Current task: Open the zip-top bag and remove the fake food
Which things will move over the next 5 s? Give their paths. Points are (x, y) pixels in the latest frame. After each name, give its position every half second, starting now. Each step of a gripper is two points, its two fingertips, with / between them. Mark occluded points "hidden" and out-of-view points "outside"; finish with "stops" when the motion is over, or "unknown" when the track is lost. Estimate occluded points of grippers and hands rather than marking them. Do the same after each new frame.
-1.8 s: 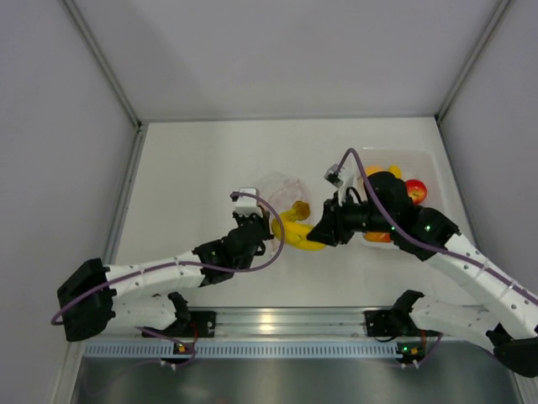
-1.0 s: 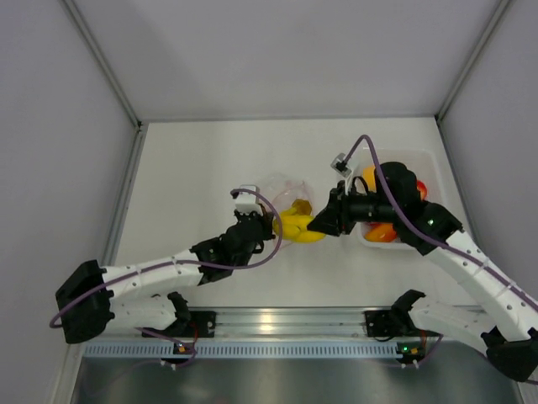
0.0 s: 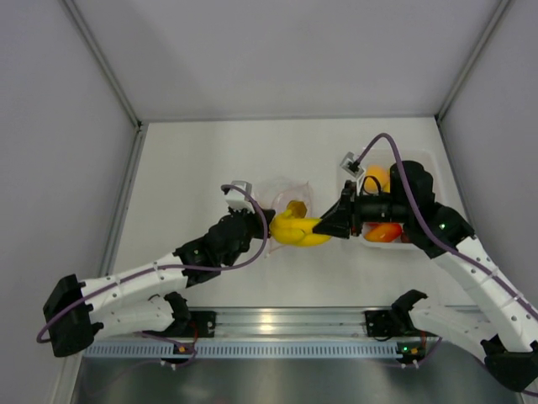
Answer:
yellow banana bunch: (298, 226) (299, 219) (339, 182) (387, 168) (395, 171) (398, 175) stops
clear zip-top bag: (281, 210) (279, 210) (278, 210) (278, 210) (278, 211) (278, 212) (282, 210) (287, 202) (292, 200) (294, 203) (294, 206)
orange-pink peach: (261, 207) (259, 206) (258, 205) (258, 205) (257, 206) (255, 206) hidden (263, 221) (266, 222) (266, 225) (267, 229)
robot's left gripper: (273, 210)/(273, 210) (267, 209)/(267, 209) (264, 209)/(264, 209) (265, 210)/(265, 210) (266, 211)/(266, 211) (266, 211)/(266, 211) (273, 208)/(273, 208) (283, 196)/(283, 196) (285, 193)/(285, 193) (292, 191)/(292, 191) (281, 193)/(281, 193)
robot's right gripper: (313, 227)/(315, 223) (316, 221)/(318, 216) (343, 176)/(347, 174) (389, 166)/(395, 167) (390, 169)/(396, 170) (383, 175)/(412, 182) (359, 178)/(380, 181) (312, 196)/(318, 196) (300, 192)/(302, 192) (291, 196)/(292, 196) (309, 206)/(309, 206)

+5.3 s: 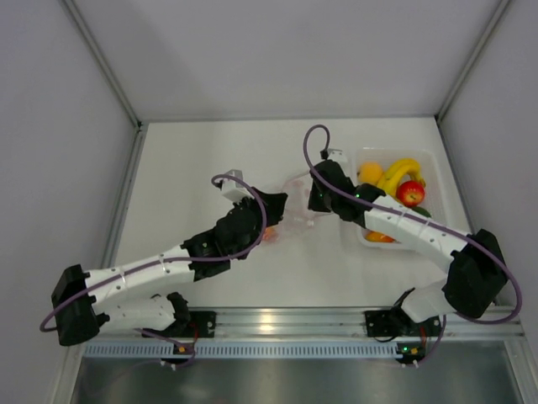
clear zip-top bag: (293, 209) (297, 203) (299, 200) (297, 209) (288, 217) (284, 221) (293, 221) (302, 221) (306, 222) (302, 223) (295, 217)
orange-pink peach: (267, 231) (269, 231) (273, 229) (271, 239) (262, 244) (258, 247) (273, 247) (288, 247) (294, 247) (283, 244) (264, 234)
robot's left gripper: (285, 194)/(285, 194) (292, 194)/(292, 194) (300, 180)/(300, 180) (304, 185)/(304, 185) (304, 191)/(304, 191) (297, 193)/(297, 193) (315, 193)/(315, 193) (299, 196)/(299, 196) (277, 206)/(277, 206) (309, 179)/(309, 179) (324, 170)/(324, 170)
robot's right gripper: (311, 200)/(311, 200) (301, 198)/(302, 198) (292, 188)/(293, 188) (289, 203)/(289, 203) (280, 224)/(280, 224) (276, 228)/(276, 228) (309, 220)/(309, 220) (337, 205)/(337, 205) (317, 226)/(317, 226) (308, 219)/(308, 219) (312, 226)/(312, 226)

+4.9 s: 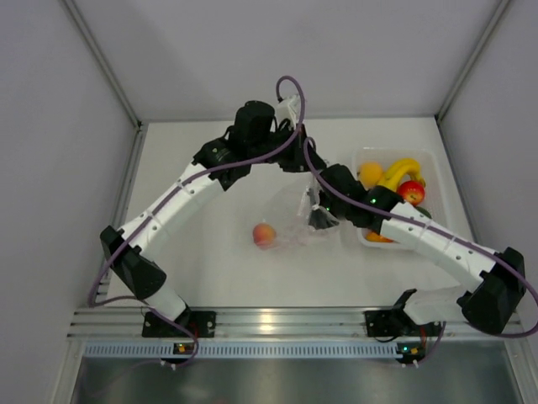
clear zip-top bag: (296, 217) (291, 217) (286, 218) (280, 218) (274, 220) (289, 227) (289, 234) (287, 226) (292, 222) (292, 226) (288, 231)
orange-pink peach: (264, 235) (265, 228) (266, 221) (264, 217) (253, 227) (262, 251) (267, 263) (257, 255) hidden hidden hidden
robot's left gripper: (324, 165)/(324, 165) (320, 178)/(320, 178) (312, 185)/(312, 185) (304, 192)/(304, 192) (288, 196)/(288, 196) (301, 199)/(301, 199) (291, 200)/(291, 200) (298, 195)/(298, 195) (315, 193)/(315, 193) (308, 200)/(308, 200) (305, 207)/(305, 207)
robot's right gripper: (310, 221)/(310, 221) (307, 236)/(307, 236) (297, 231)/(297, 231) (289, 221)/(289, 221) (288, 213)/(288, 213) (294, 198)/(294, 198) (289, 197)/(290, 197) (288, 217)/(288, 217) (288, 217)/(288, 217) (298, 208)/(298, 208) (282, 215)/(282, 215)

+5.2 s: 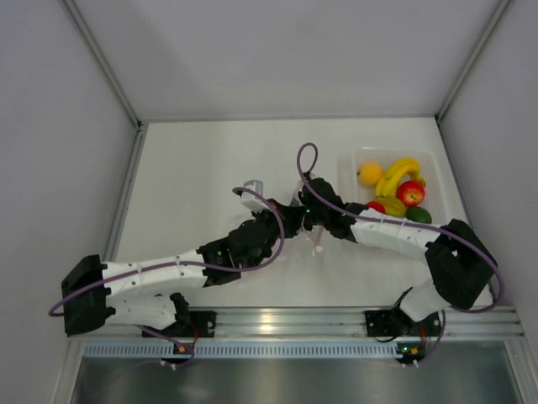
clear zip-top bag: (287, 233) (279, 237) (281, 236) (283, 233) (275, 230) (273, 232) (275, 237) (273, 239) (272, 240) (262, 234) (267, 216)
orange-pink peach: hidden (245, 268) (257, 265) (267, 263) hidden (245, 262) (244, 265) (244, 266) (244, 267) hidden (236, 215)
robot's left gripper: (304, 207)/(304, 207) (297, 205)/(297, 205) (290, 198)/(290, 198) (289, 195)/(289, 195) (291, 192)/(291, 192) (293, 193)/(293, 193) (287, 192)/(287, 192) (280, 191)/(280, 191) (278, 190)/(278, 190) (278, 190)/(278, 190) (291, 188)/(291, 188)
robot's right gripper: (277, 224)/(277, 224) (288, 230)/(288, 230) (307, 225)/(308, 225) (288, 230)/(289, 230) (268, 238)/(268, 238) (261, 235)/(261, 235) (268, 247)/(269, 247) (266, 250)/(266, 250) (266, 253)/(266, 253) (255, 256)/(255, 256) (260, 237)/(260, 237)

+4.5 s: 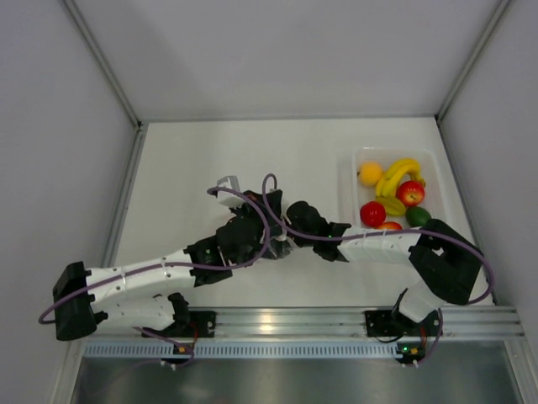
clear zip-top bag: (261, 233) (267, 215) (290, 206) (304, 205) (310, 218) (300, 229) (295, 236) (286, 240) (275, 247) (265, 256) (262, 257)
orange-pink peach: hidden (236, 215) (259, 215) hidden (307, 251) (295, 259) (288, 266) (279, 270) (265, 276) (254, 284) (249, 283)
robot's left gripper: (279, 190)/(279, 190) (292, 188)/(292, 188) (308, 196)/(308, 196) (317, 191)/(317, 191) (293, 197)/(293, 197) (281, 212)/(281, 212) (273, 222)/(273, 222) (267, 220)/(267, 220) (263, 221)/(263, 221) stops
robot's right gripper: (255, 255)/(256, 255) (261, 236)/(261, 236) (282, 222)/(282, 222) (310, 219)/(310, 219) (325, 223)/(325, 223) (310, 244)/(312, 243) (293, 254)/(300, 252) (281, 261)/(289, 257) (268, 269)/(277, 264) (256, 279)/(265, 274) (257, 270)/(260, 268)

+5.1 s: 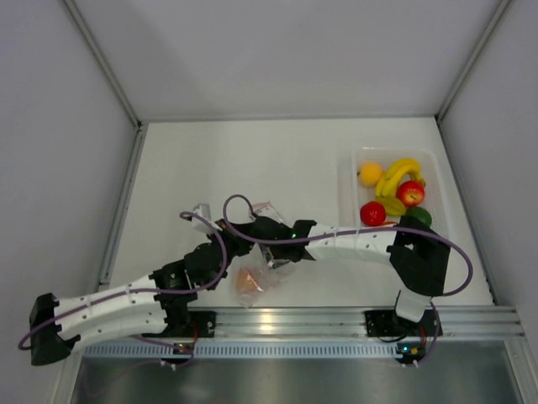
clear zip-top bag: (262, 257) (277, 246) (291, 234) (299, 229) (303, 228) (302, 230) (300, 232) (299, 233) (299, 236) (295, 240) (291, 241)
orange-pink peach: (248, 282) (264, 273) (279, 265) (292, 259) (303, 256) (306, 259) (306, 264) (306, 264) (305, 266) (296, 269) (289, 268)
robot's left gripper: (259, 222)/(259, 222) (262, 221)/(262, 221) (276, 212)/(276, 212) (281, 210)/(281, 210) (273, 221)/(273, 221) (270, 223)/(270, 223) (271, 224)/(271, 224) (269, 223)/(269, 223) stops
robot's right gripper: (269, 263)/(272, 262) (274, 275)/(277, 274) (293, 251)/(293, 251) (326, 224)/(326, 224) (323, 235)/(326, 234) (309, 243)/(314, 241) (302, 250)/(309, 246) (301, 256)/(309, 250) (301, 262)/(311, 254) (298, 268)/(308, 259) (286, 271)/(301, 260)

